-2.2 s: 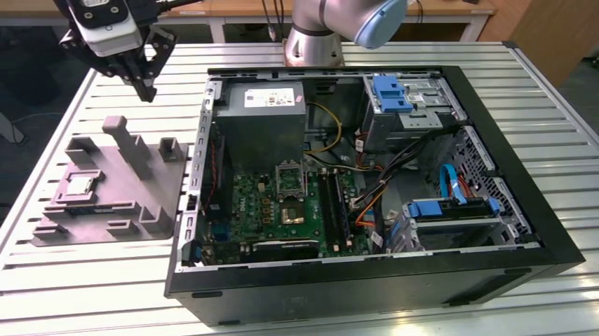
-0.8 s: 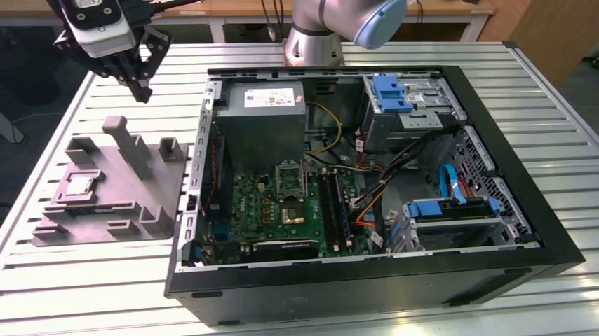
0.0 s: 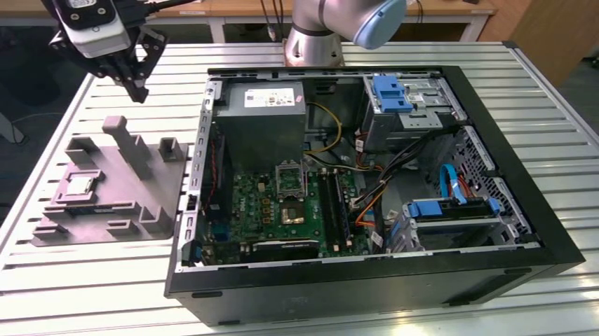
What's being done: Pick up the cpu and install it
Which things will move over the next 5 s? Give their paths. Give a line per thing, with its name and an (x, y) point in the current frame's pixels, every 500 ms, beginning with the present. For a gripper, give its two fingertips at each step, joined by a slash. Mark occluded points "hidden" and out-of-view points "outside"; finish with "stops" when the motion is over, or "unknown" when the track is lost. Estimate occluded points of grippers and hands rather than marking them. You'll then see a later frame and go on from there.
gripper: (144, 103)/(144, 103) (142, 104)/(142, 104) (141, 104)/(141, 104) (138, 104)/(138, 104) (132, 105)/(132, 105) (130, 105)/(130, 105) (128, 105)/(127, 105) stops

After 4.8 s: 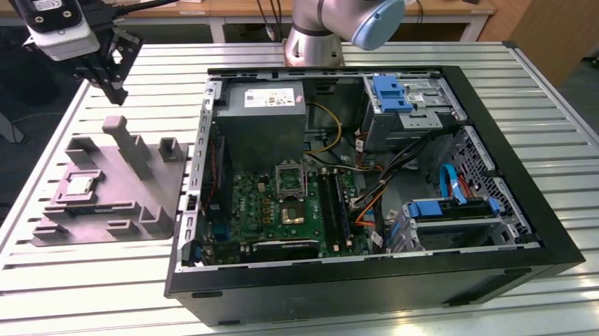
gripper: (123, 106)/(123, 106) (122, 106)/(122, 106) (121, 106)/(121, 106) (120, 106)/(120, 106) (119, 106)/(119, 106) (116, 106)/(116, 106) (114, 107)/(114, 107) (114, 107)/(113, 107) (113, 107)/(112, 107) stops

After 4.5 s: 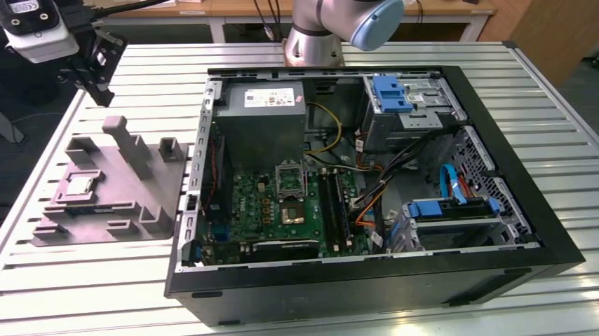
gripper: (110, 107)/(109, 107) (108, 107)/(108, 107) (108, 108)/(107, 108) (105, 108)/(105, 108) (100, 108)/(100, 108) (91, 109)/(90, 109) (78, 109)/(77, 109) (64, 110)/(64, 110) (47, 111)/(47, 111) (31, 112)/(30, 112) (28, 112)/(28, 112)

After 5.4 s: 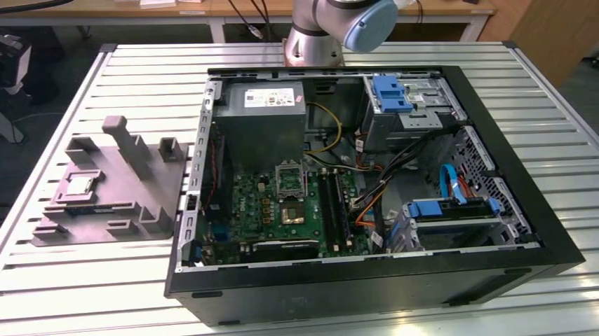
gripper: (28, 112)/(27, 112) (27, 112)/(27, 112) (30, 112)/(23, 112) (37, 112)/(14, 112) (42, 111)/(6, 111) (45, 110)/(0, 111) (46, 112)/(1, 113) (46, 115)/(2, 116) stops

